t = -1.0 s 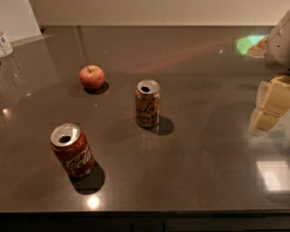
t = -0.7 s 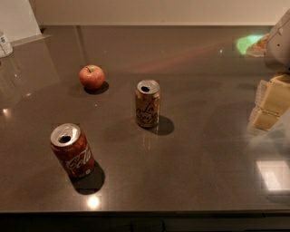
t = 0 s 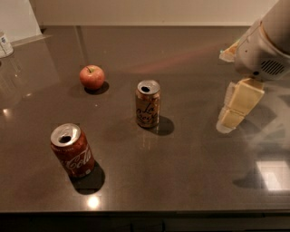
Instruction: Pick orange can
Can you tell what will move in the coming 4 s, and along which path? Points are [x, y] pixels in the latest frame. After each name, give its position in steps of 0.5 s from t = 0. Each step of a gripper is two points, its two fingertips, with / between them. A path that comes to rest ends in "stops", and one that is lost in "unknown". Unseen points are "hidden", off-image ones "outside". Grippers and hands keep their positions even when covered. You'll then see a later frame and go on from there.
orange LaCroix can: [148, 104] [148, 104] [148, 104] [148, 104] [148, 104] [147, 102] [147, 87] [146, 67] [145, 43]
robot gripper: [223, 129]/[222, 56] [198, 128]/[199, 62] [172, 127]/[176, 67] [158, 125]/[163, 70] [148, 122]/[153, 76] [145, 109]/[149, 84] [144, 94]/[149, 69] [143, 73]/[148, 48] [142, 49]/[148, 24]

